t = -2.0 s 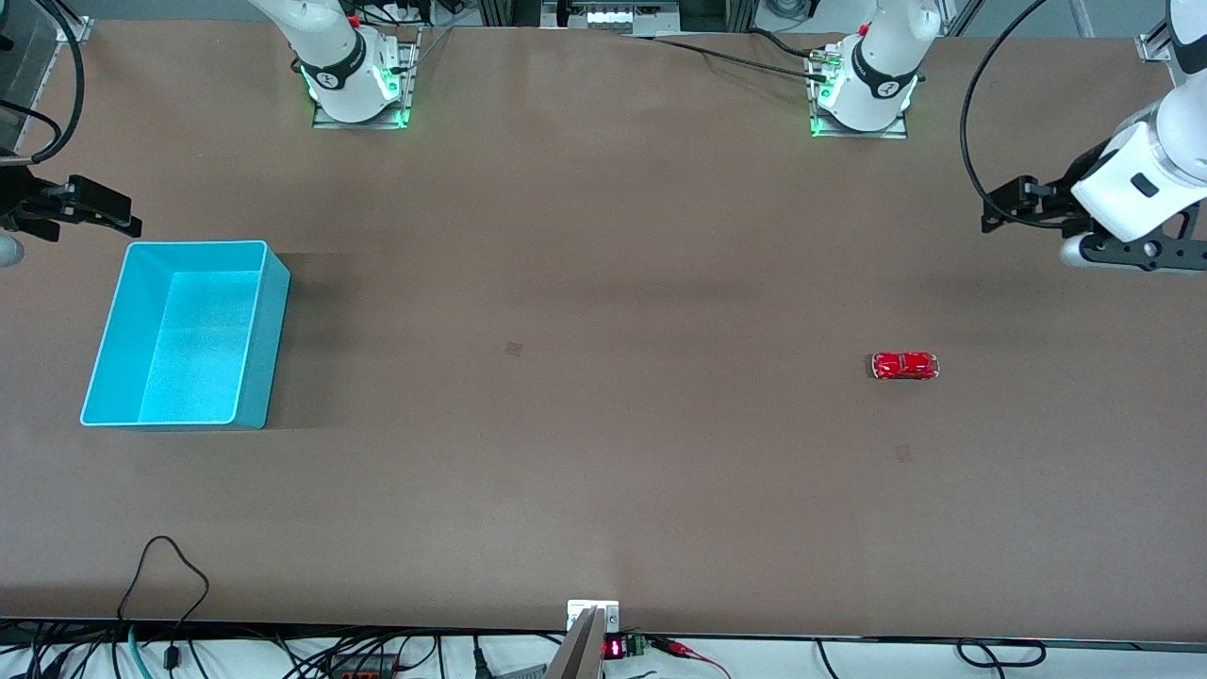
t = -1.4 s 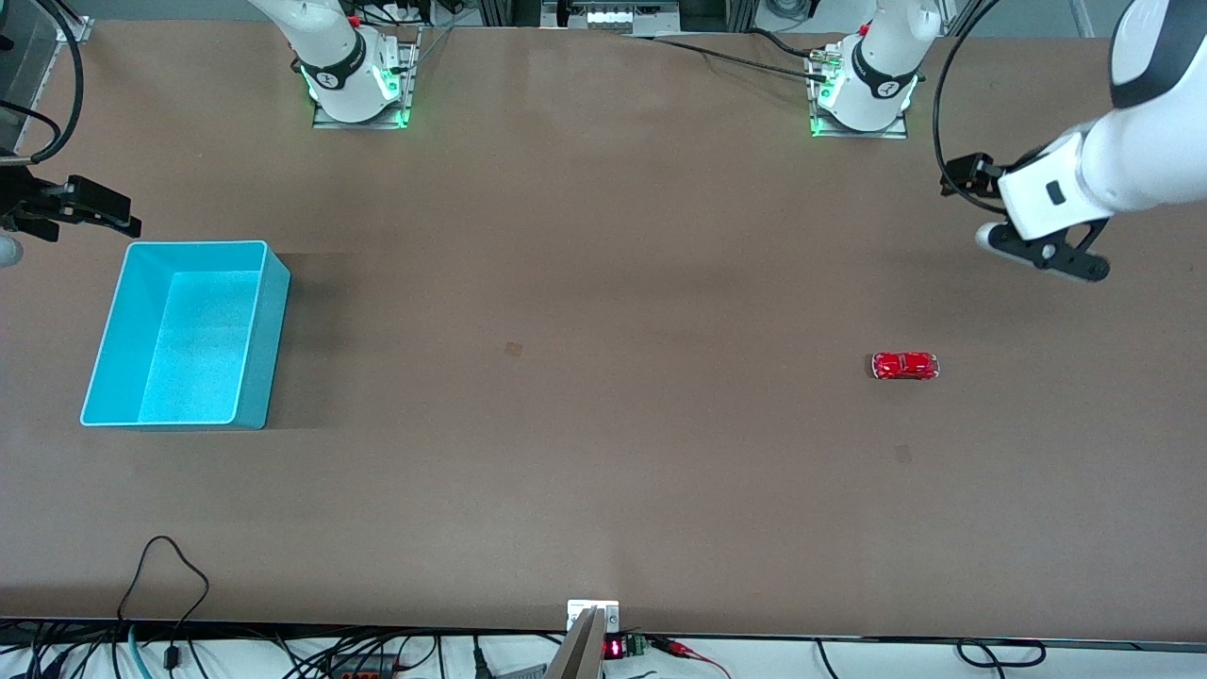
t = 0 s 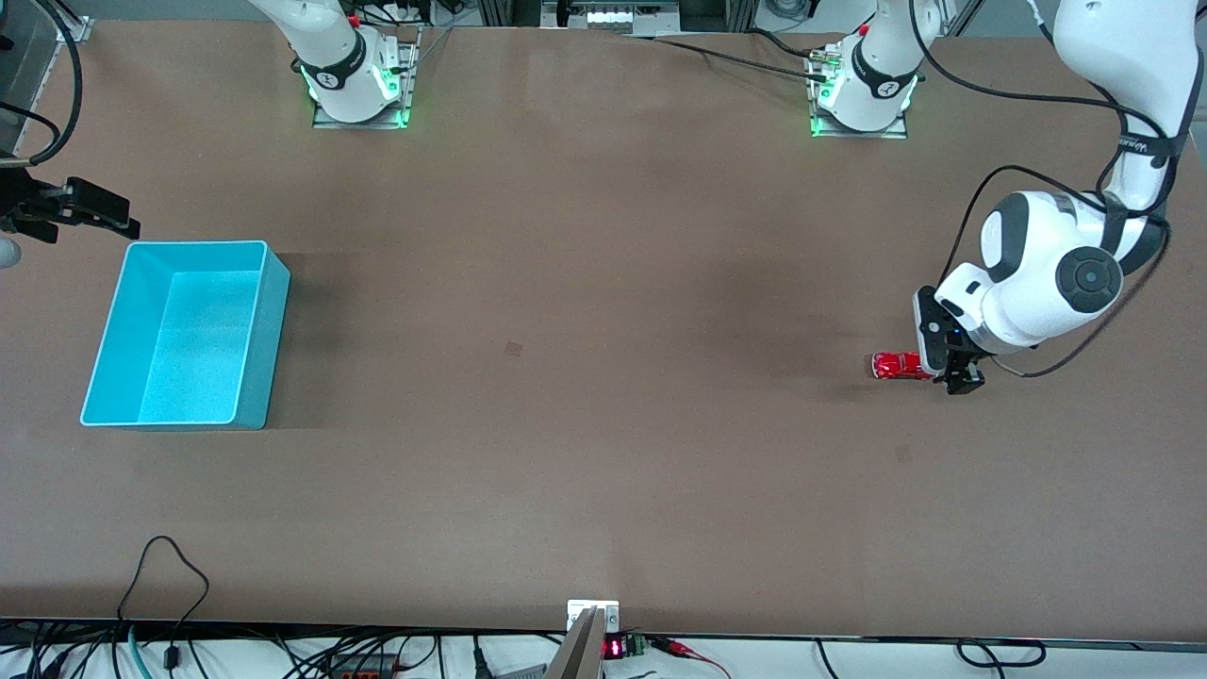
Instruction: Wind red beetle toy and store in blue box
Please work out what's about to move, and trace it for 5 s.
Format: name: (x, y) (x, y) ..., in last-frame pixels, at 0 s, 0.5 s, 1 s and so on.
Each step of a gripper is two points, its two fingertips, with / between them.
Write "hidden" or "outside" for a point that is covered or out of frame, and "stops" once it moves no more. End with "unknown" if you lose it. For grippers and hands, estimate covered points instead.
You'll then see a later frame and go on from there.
red beetle toy car: (903, 366) (903, 366) (903, 366) (909, 366) (941, 364) (972, 362) (868, 361) (753, 360) (637, 358) (453, 356) (354, 354)
robot's left gripper: (932, 326)/(940, 376) (916, 332)/(922, 379) (909, 350)/(911, 370) (908, 350)/(911, 370) (937, 349)/(940, 369) (978, 347)/(981, 367) (980, 345)/(985, 373) (969, 320)/(977, 370) (963, 285)/(979, 341) (955, 262)/(1001, 310) (946, 252)/(1013, 285)

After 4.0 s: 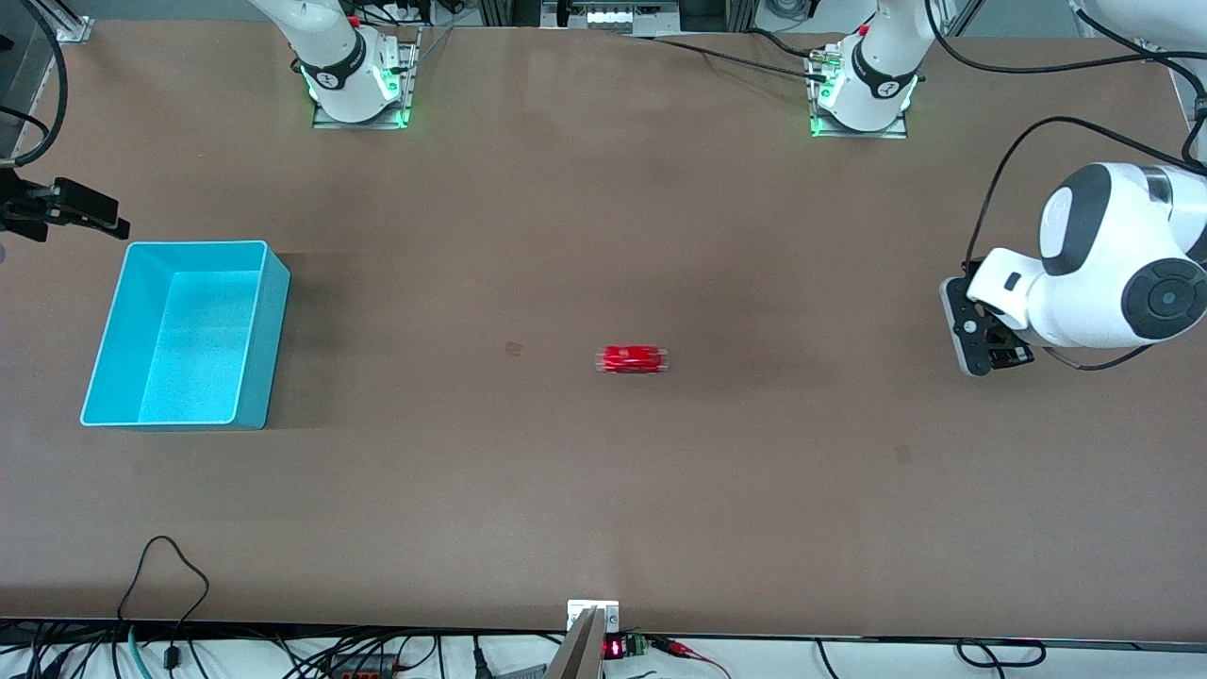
red beetle toy car: (632, 358) (445, 355) (351, 354) (311, 353) stops
robot's left gripper: (962, 284)/(979, 340) (954, 261)/(1001, 308) (947, 251)/(1014, 284) (956, 241)/(1030, 267) (991, 245)/(1064, 246) (988, 229)/(1061, 231) stops
robot's right gripper: (49, 234)/(124, 232) (48, 234)/(122, 232) (49, 234)/(123, 232) (51, 236)/(125, 234) (118, 265)/(187, 258) (170, 295)/(232, 285) (227, 328)/(275, 295) (291, 356)/(317, 309) (299, 367)/(305, 319) (308, 371)/(312, 325) (315, 370)/(319, 331)

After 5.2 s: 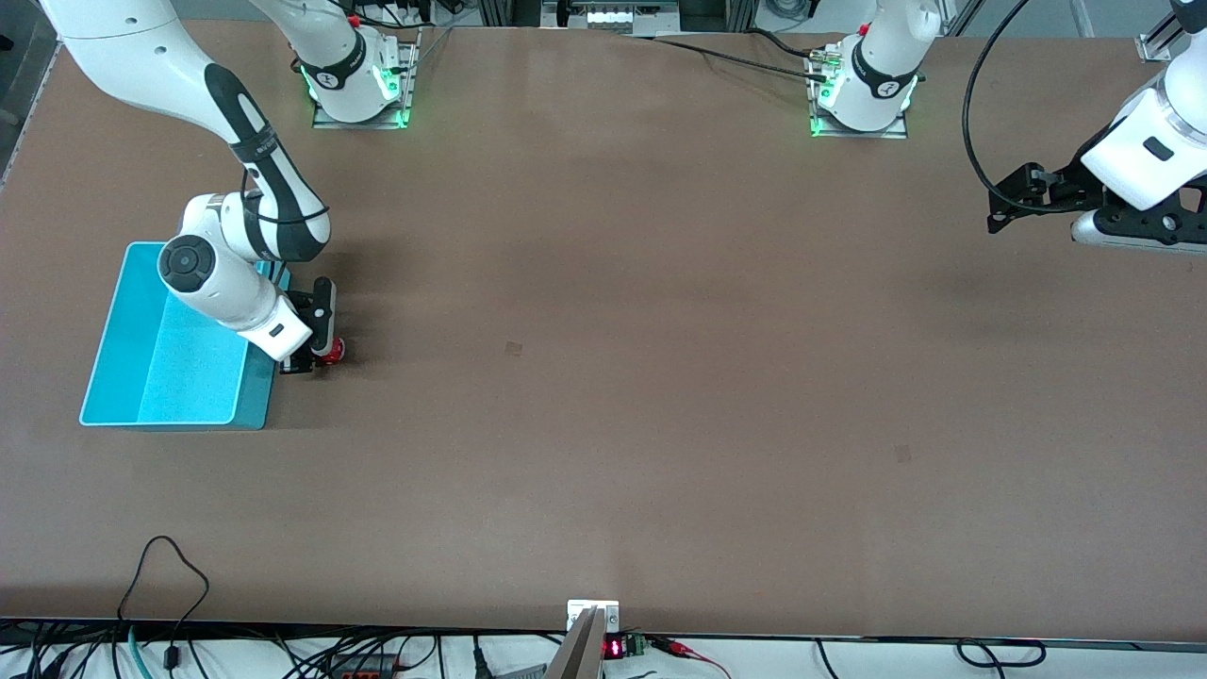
red beetle toy car: (313, 349) (330, 356) (317, 348) (243, 324) (175, 301) (200, 289) (215, 283) stops
robot's right gripper: (317, 365)/(319, 340) (332, 369)/(339, 346) (309, 358)/(327, 335) (212, 332)/(242, 325) (162, 310)/(190, 310) (190, 300)/(216, 301) (204, 290)/(229, 291) (205, 290)/(229, 292) (192, 291)/(231, 292) (133, 305)/(187, 308) (43, 284)/(116, 283)

